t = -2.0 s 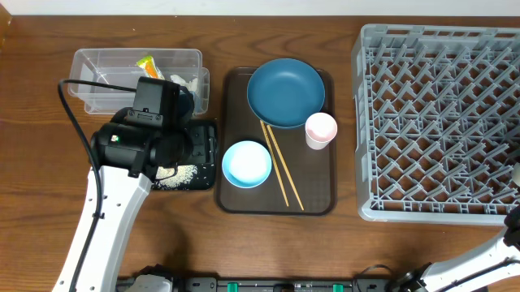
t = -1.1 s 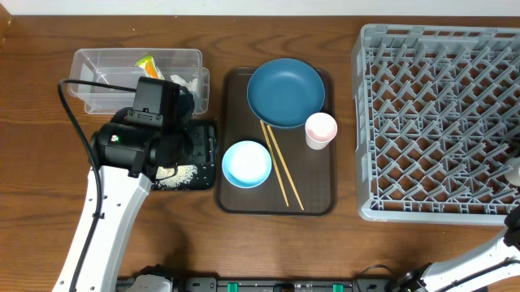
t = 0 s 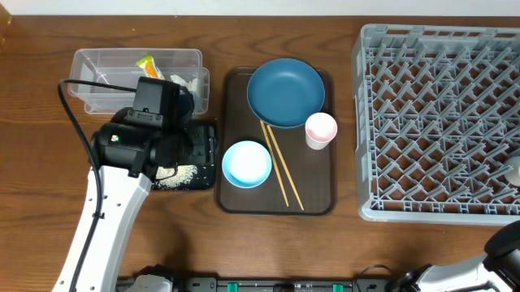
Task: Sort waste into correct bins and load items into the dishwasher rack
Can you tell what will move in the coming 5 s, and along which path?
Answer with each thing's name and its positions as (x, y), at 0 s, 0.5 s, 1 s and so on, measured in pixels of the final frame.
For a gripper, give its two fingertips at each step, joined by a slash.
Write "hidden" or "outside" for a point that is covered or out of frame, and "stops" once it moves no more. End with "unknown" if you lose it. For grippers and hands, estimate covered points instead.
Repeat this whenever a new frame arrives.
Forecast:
pink cup: (320, 131) (320, 131) (320, 131) (320, 131) (320, 131) (320, 131) (320, 131) (315, 132) (309, 133) (301, 118) (298, 116)
robot's left gripper: (185, 148)/(215, 146) (185, 148)/(215, 146) (185, 150)/(215, 148) (183, 147)/(218, 145) (209, 109)/(244, 111) (274, 102)/(305, 106) (298, 127)/(314, 130) (301, 134)/(303, 135) (295, 136)/(295, 136) (278, 107)/(278, 107) (288, 112)/(289, 112)
robot's right gripper: outside outside outside outside (466, 137)/(483, 151) (431, 142)/(451, 152) (432, 142)/(452, 153) (430, 144)/(453, 156) (427, 138)/(454, 152) (388, 122)/(406, 123) (325, 126)/(333, 115)

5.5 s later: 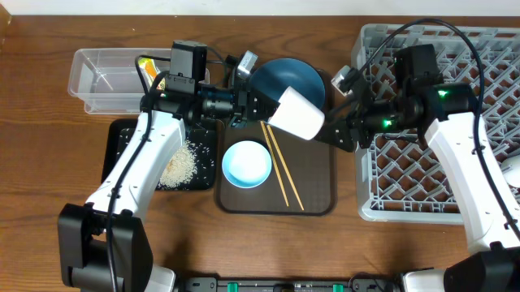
pink cup: (296, 114) (297, 111) (298, 104) (300, 97) (300, 93) (299, 90) (298, 89) (299, 92) (320, 97) (408, 94) (486, 106)
robot's left gripper: (284, 109)/(284, 109) (282, 107)/(282, 107) (283, 105)/(283, 105) (286, 98)/(287, 97) (287, 99)/(288, 98) (289, 98)/(289, 98) (289, 97)/(289, 96) (292, 106)/(299, 100) (266, 127)/(276, 120) (210, 134)/(226, 127) (190, 132)/(210, 125)
robot's right gripper: (314, 135)/(324, 119) (313, 142)/(320, 119) (307, 127)/(311, 101) (305, 118)/(309, 96) (306, 112)/(311, 91) (306, 107)/(310, 85) (305, 104)/(309, 82) (305, 105)/(308, 84) (325, 104)/(336, 90) (416, 92)/(439, 92) (498, 112)/outside

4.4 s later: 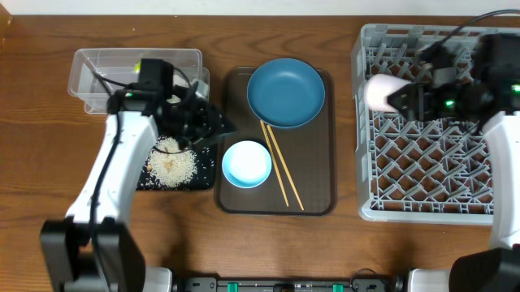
pink cup: (390, 93) (481, 97) (504, 144) (503, 148) (505, 150) (505, 150) (500, 148) stops
robot's left gripper: (219, 137)/(233, 129) (190, 131)/(211, 125) (189, 133)/(209, 126) (189, 133)/(209, 126) (189, 133)/(209, 126) (189, 134)/(209, 127) (189, 136)/(209, 129) (187, 136)/(211, 128) (182, 140)/(207, 132) (164, 156)/(191, 147) (162, 156)/(189, 147)
robot's right gripper: (396, 98)/(416, 96) (485, 102)/(513, 111) (505, 135)/outside (505, 136)/outside (512, 136)/outside (512, 139)/outside (503, 132)/outside (488, 122)/(516, 148) (456, 82)/(488, 100) (322, 74)/(358, 70) (304, 97)/(332, 97)

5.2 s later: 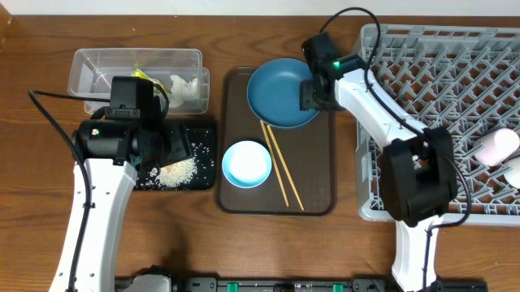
dark blue plate: (286, 93) (279, 102) (291, 80) hidden hidden hidden hidden hidden hidden hidden hidden
robot's right gripper: (308, 102)/(330, 102) (316, 106)/(316, 106) (335, 75)/(335, 75) (452, 9)/(452, 9) outside outside outside outside outside outside outside

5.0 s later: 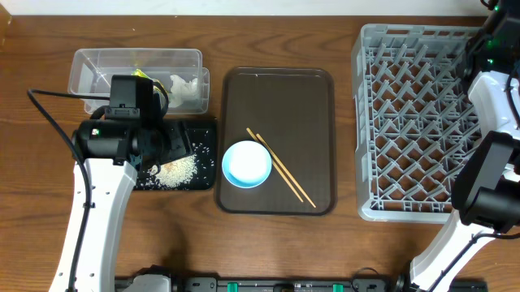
light blue bowl: (246, 164) (246, 164) (246, 164) (246, 164) (246, 164) (246, 164) (246, 164) (248, 164) (251, 162) (256, 155) (314, 98)
robot's left gripper: (162, 152)/(189, 143) (161, 152)/(189, 143) (162, 152)/(189, 143) (161, 152)/(189, 143) (161, 152)/(189, 143) (158, 153)/(186, 143) (129, 164)/(155, 148) stops
robot's right gripper: outside outside outside (451, 52)/(501, 47) (341, 85)/(380, 74) (280, 129)/(314, 116) (270, 151)/(289, 144) (269, 158)/(280, 155) (271, 153)/(272, 153) (273, 156)/(273, 156) (334, 80)/(334, 80)

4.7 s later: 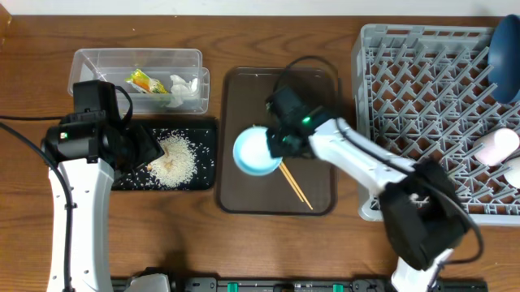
light blue bowl: (258, 151) (351, 62) hidden (471, 47) (466, 66) (448, 71) (436, 83) hidden (424, 90) stops
robot's right gripper: (281, 140)/(281, 140) (388, 57)/(388, 57) (471, 28)/(471, 28) (488, 39)/(488, 39) (478, 55)/(478, 55) (455, 68)/(455, 68) (422, 86)/(450, 75) (366, 63)/(400, 54) (291, 126)/(314, 117) (277, 164)/(297, 154) (286, 164)/(306, 155)

